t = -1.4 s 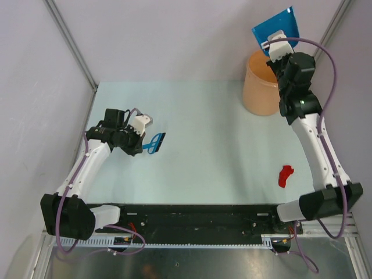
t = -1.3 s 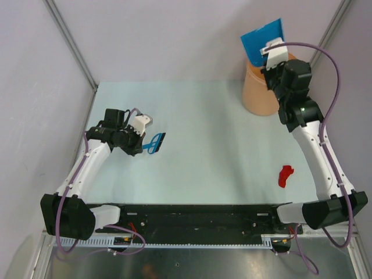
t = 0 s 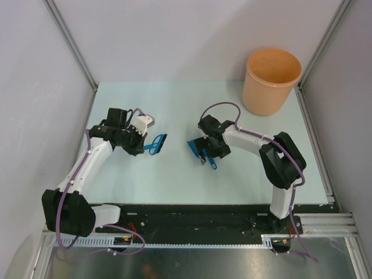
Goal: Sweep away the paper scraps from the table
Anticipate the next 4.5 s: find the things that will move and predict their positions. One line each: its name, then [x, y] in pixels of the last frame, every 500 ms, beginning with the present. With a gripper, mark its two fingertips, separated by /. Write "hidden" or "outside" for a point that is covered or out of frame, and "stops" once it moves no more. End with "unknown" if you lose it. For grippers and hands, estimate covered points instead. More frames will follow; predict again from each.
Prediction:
small blue hand brush: [155, 145] hidden hidden hidden hidden [199, 144] stops
robot's left gripper: [143, 151]/[143, 151] [159, 140]/[159, 140] [189, 139]/[189, 139] [200, 146]/[199, 164] [207, 146]/[208, 166] [152, 141]/[162, 153] [117, 144]/[134, 148] [115, 141]/[134, 143] [115, 135]/[134, 136] [123, 136]/[142, 138]
robot's right gripper: [204, 163]/[220, 158] [219, 141]/[239, 137] [252, 137]/[273, 140] [252, 140]/[273, 143] [228, 131]/[243, 132] [247, 127]/[258, 134] [266, 131]/[280, 141] [267, 139]/[285, 145] [259, 137]/[278, 140] [259, 136]/[278, 139]

